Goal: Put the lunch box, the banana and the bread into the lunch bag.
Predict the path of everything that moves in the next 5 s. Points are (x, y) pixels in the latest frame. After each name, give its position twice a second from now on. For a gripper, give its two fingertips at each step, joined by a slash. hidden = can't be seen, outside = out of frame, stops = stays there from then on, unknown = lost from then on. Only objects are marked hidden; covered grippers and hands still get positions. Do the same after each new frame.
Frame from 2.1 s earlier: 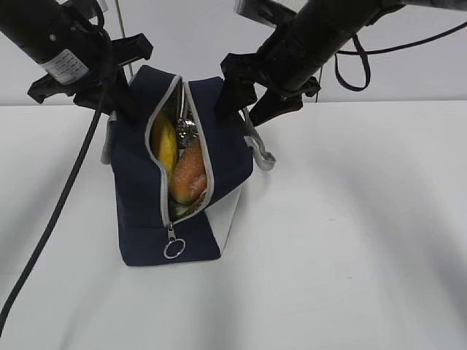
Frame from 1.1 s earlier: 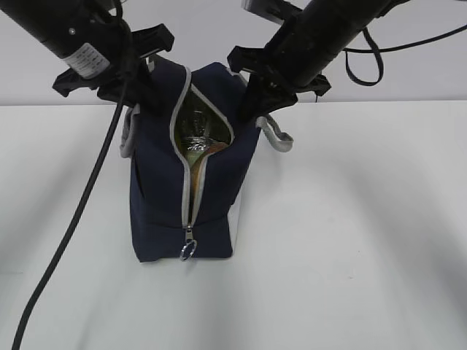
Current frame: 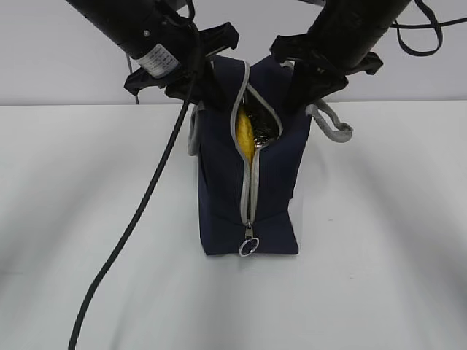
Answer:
robot's left gripper: (223, 106)/(223, 106) (204, 115)/(240, 101) (184, 91)/(218, 82) (165, 62)/(200, 54) (138, 116)/(175, 111) (108, 133)/(143, 134) (102, 141)/(137, 144) (102, 141)/(136, 143) (101, 145)/(133, 148) stops
robot's right gripper: (292, 108)/(293, 108) (269, 102)/(297, 106) (281, 80)/(315, 86) (308, 55)/(346, 63) (338, 118)/(375, 118) (330, 219)/(360, 203) (317, 263)/(339, 235) (294, 325)/(306, 287) (262, 319)/(273, 287) (256, 304)/(267, 276) (255, 288)/(267, 262)

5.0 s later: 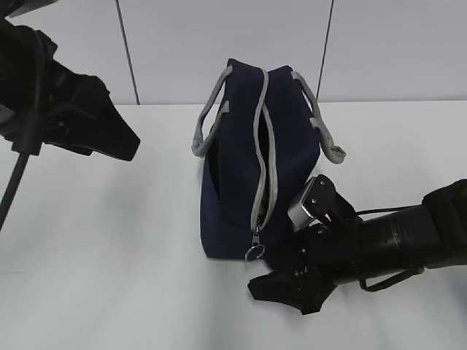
robot's left gripper: (98, 147)/(130, 150) (98, 148)/(129, 151) (97, 150)/(128, 154) (95, 154)/(126, 158) (95, 155)/(126, 160) stops
robot's right gripper: (255, 287)/(267, 260) (250, 281)/(262, 254) (248, 281)/(259, 252) (247, 281)/(257, 251) (247, 282)/(256, 251) (250, 287)/(256, 263) (251, 283)/(255, 267) (249, 281)/(253, 266) (249, 279)/(252, 268) (256, 274)/(256, 274) (256, 265)/(256, 265)

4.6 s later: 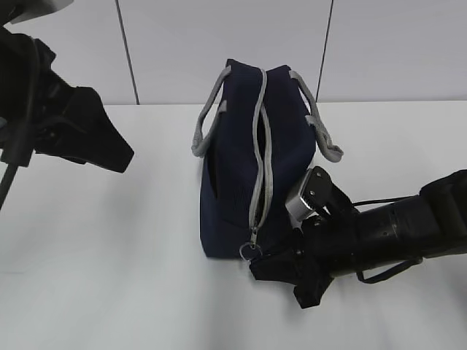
navy lunch bag: (256, 160) (256, 160) (256, 160) (258, 160) (258, 160) (258, 156) (257, 149) (257, 149) (260, 157) (265, 167) (268, 174)
robot's left gripper: (93, 156)/(124, 161) (93, 156)/(123, 161) (92, 156)/(123, 161) (93, 155)/(123, 161) (93, 155)/(123, 161) (93, 152)/(124, 158) (96, 146)/(126, 153) stops
robot's right gripper: (256, 268)/(256, 268) (256, 266)/(256, 266) (264, 274)/(264, 274) (277, 271)/(277, 271) (291, 291)/(291, 291) (291, 241)/(291, 241) (287, 201)/(287, 201) (280, 184)/(280, 184) (307, 209)/(307, 209) (311, 230)/(311, 230) (307, 241)/(315, 219)

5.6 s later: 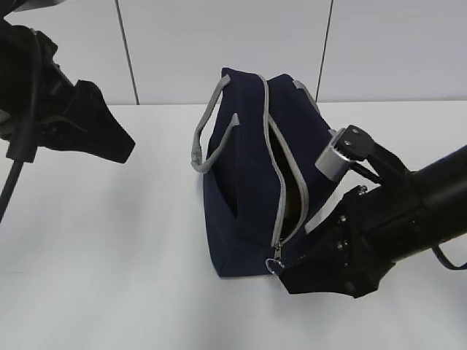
navy lunch bag: (268, 174) (268, 174) (268, 174) (268, 174) (268, 174) (268, 174) (268, 174) (268, 174) (267, 173) (265, 168) (258, 161)
robot's left gripper: (96, 143)/(125, 151) (95, 144)/(124, 152) (94, 146)/(123, 155) (94, 146)/(123, 155) (94, 146)/(123, 155) (93, 147)/(122, 156) (93, 147)/(122, 156) (93, 147)/(122, 156) (93, 147)/(122, 156) (94, 145)/(123, 154) (112, 130)/(139, 139)
robot's right gripper: (289, 280)/(299, 255) (289, 273)/(302, 247) (284, 296)/(296, 268) (282, 303)/(291, 282) (282, 299)/(290, 280) (277, 284)/(283, 269) (282, 277)/(282, 277) (289, 273)/(289, 273) (298, 262)/(298, 262) (298, 226)/(298, 226) (282, 163)/(282, 163)

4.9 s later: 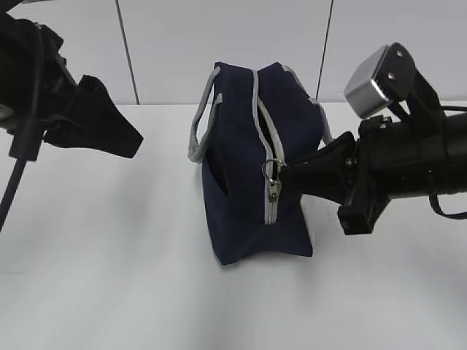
navy lunch bag: (259, 162) (256, 157) (254, 149) (255, 146) (255, 153) (254, 157) (254, 157) (256, 158) (258, 161) (259, 164) (260, 170)
robot's left gripper: (107, 135)/(134, 145) (118, 114)/(146, 122) (137, 98)/(164, 102) (158, 113)/(185, 115) (197, 144)/(222, 147) (214, 145)/(236, 148) (227, 148)/(227, 148) (229, 148)/(229, 148) (234, 156)/(234, 156) (233, 166)/(233, 166) (231, 182)/(231, 182)
robot's right gripper: (285, 178)/(285, 178) (275, 130)/(275, 130) (277, 87)/(277, 87) (280, 65)/(280, 65) (269, 83)/(269, 83) (269, 82)/(269, 82) (269, 79)/(269, 79) (261, 45)/(261, 45) (262, 27)/(262, 27) (262, 40)/(262, 40) (268, 34)/(268, 34)

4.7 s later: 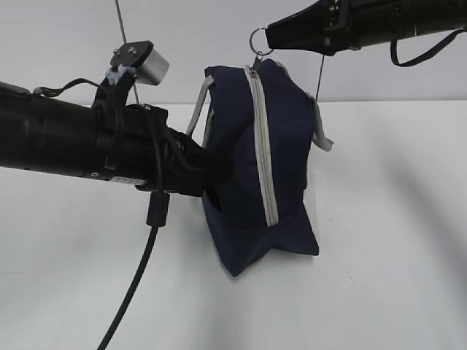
navy lunch bag: (260, 166) (259, 174) (260, 181) (262, 185) (264, 185) (265, 185) (265, 186) stops
robot's left gripper: (232, 173)/(232, 173) (230, 191)/(230, 192) (230, 207)/(230, 207) (228, 210)/(228, 210) (203, 137)/(229, 136) (200, 87)/(219, 73) (214, 88)/(230, 72) (220, 98)/(235, 82) (228, 89)/(231, 86) (231, 86)/(232, 86) (229, 89)/(230, 89)
robot's right gripper: (276, 35)/(276, 35) (264, 36)/(264, 36) (260, 48)/(260, 48) (259, 66)/(259, 66) (269, 54)/(269, 54) (269, 56)/(269, 56) (271, 64)/(271, 64) (272, 67)/(272, 67) (274, 71)/(274, 71) (281, 74)/(281, 74) (274, 85)/(274, 85)

